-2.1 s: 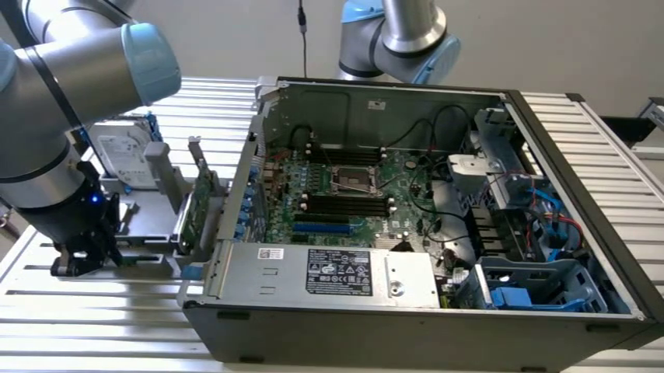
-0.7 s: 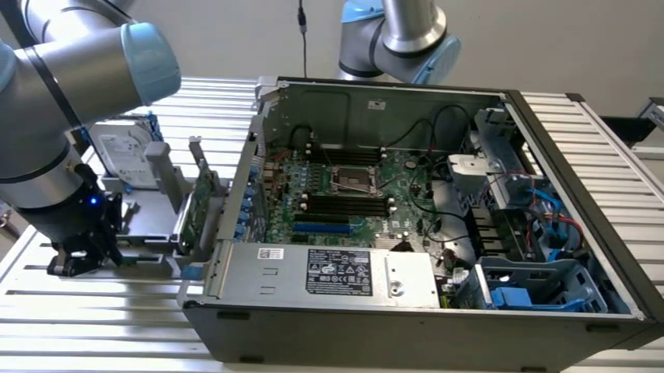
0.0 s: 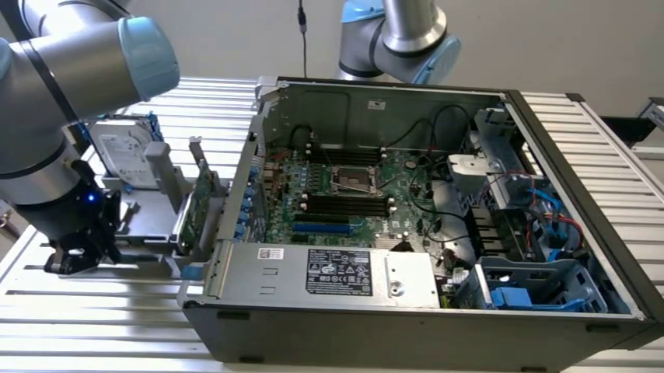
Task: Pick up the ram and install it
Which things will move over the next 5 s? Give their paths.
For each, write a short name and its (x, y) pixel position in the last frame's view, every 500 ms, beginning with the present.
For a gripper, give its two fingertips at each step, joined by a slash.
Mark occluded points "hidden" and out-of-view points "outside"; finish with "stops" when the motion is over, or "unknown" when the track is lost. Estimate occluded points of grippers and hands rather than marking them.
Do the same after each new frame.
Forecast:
green RAM stick: (108, 258) (103, 252) (96, 246) (89, 239) (81, 229) (72, 217) (63, 204) (70, 192) (77, 180) (84, 168) (100, 161)
gripper: (111, 260)/(109, 262) (107, 255)/(105, 257) (100, 245)/(99, 248) (93, 235)/(91, 238) (86, 224)/(84, 227) (78, 213)/(76, 216) (69, 200)/(67, 203) (65, 187)/(62, 190) (72, 174)/(69, 177) (86, 163)/(84, 165) (105, 155)/(103, 158)

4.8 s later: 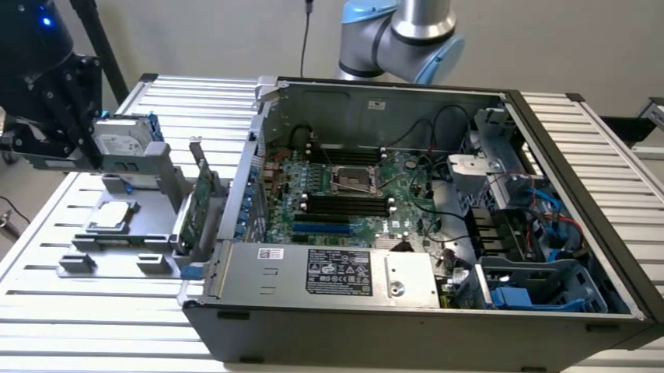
green RAM stick: (93, 163) (111, 158) (129, 155) (150, 153) (175, 152) (199, 152) (221, 152) (241, 152) (262, 152) (284, 152) (304, 152)
gripper: (96, 157)/(94, 160) (117, 153)/(116, 155) (139, 149)/(138, 152) (161, 147)/(160, 150) (183, 147)/(182, 150) (205, 148)/(204, 150) (226, 148)/(225, 151) (247, 148)/(246, 151) (268, 149)/(268, 151) (290, 149)/(289, 151) (310, 149)/(310, 151)

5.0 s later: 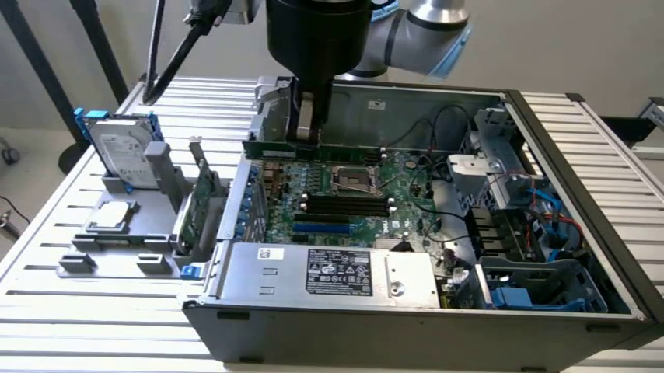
green RAM stick: (304, 152) (317, 149) (329, 145) (337, 142) (342, 139) (346, 136) (351, 133) (355, 133) stops
gripper: (310, 149)/(310, 151) (325, 148)/(325, 151) (333, 145)/(333, 147) (338, 140)/(338, 142) (342, 136)/(342, 138) (347, 132)/(347, 134) (352, 131)/(352, 132) (357, 133)/(357, 135) stops

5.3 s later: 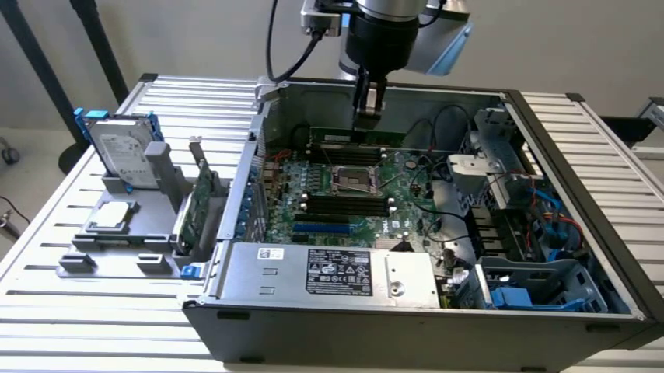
green RAM stick: (357, 138) (357, 145) (356, 151) (356, 158) (355, 163) (355, 168) (355, 172) (354, 177) (353, 181) (352, 185) (352, 190)
gripper: (358, 138)/(358, 140) (357, 140)/(357, 142) (357, 148)/(357, 150) (357, 158)/(357, 159) (356, 164)/(356, 166) (356, 168)/(356, 170) (355, 173)/(355, 175) (354, 177)/(354, 179) (354, 182)/(354, 184) (353, 186)/(353, 188) (352, 190)/(352, 192)

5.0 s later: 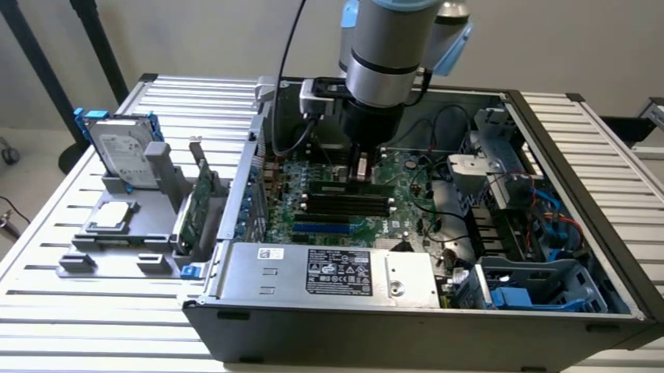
gripper: (352, 190)/(352, 192) (350, 194)/(350, 196) (350, 197)/(350, 199) (350, 199)/(350, 201) stops

